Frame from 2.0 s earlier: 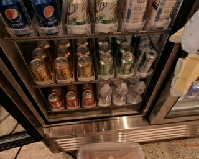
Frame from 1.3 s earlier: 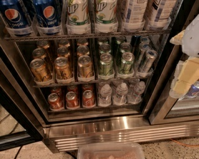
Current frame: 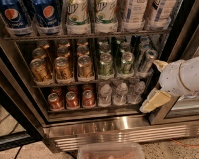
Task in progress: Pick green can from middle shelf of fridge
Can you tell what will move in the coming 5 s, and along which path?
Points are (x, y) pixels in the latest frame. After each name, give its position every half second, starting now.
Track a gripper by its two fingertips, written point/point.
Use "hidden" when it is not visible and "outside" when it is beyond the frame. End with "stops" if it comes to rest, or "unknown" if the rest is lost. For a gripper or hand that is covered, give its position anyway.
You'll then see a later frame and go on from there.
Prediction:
robot gripper: (141, 111)/(153, 61) (137, 111)/(153, 63) (125, 116)/(148, 72) (112, 117)/(144, 80) (110, 103)/(149, 73) (112, 93)/(154, 68) (114, 90)/(158, 68) (116, 86)/(153, 68) (117, 84)/(151, 68) (115, 83)/(152, 67) (116, 82)/(152, 66)

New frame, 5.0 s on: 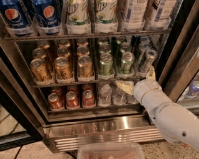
robot gripper: (116, 82)/(152, 66) (116, 79)/(149, 65) (117, 77)/(146, 65) (119, 76)/(144, 65) (122, 74)/(139, 66) (119, 73)/(138, 64) (117, 72)/(137, 62) (116, 69)/(136, 60) (115, 66)/(136, 58) stops

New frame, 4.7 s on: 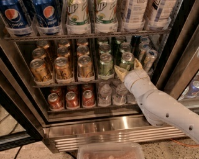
green can: (126, 63) (126, 63) (125, 63) (125, 63) (125, 61) (127, 61) (131, 64) (131, 64) (130, 66) (127, 71) (121, 83)
green can: (124, 54) (124, 54) (124, 54) (124, 54) (124, 54) (124, 55) (124, 56) (124, 57) (125, 58) (125, 60) (126, 62)
robot gripper: (115, 66)/(135, 59) (115, 65)/(135, 59) (116, 65)/(134, 59) (115, 65)/(134, 58) (115, 63)/(134, 57) (117, 63)/(135, 56) (120, 66)/(139, 58) (120, 66)/(139, 58) (120, 68)/(138, 60) (117, 74)/(135, 65) (111, 87)/(129, 75)

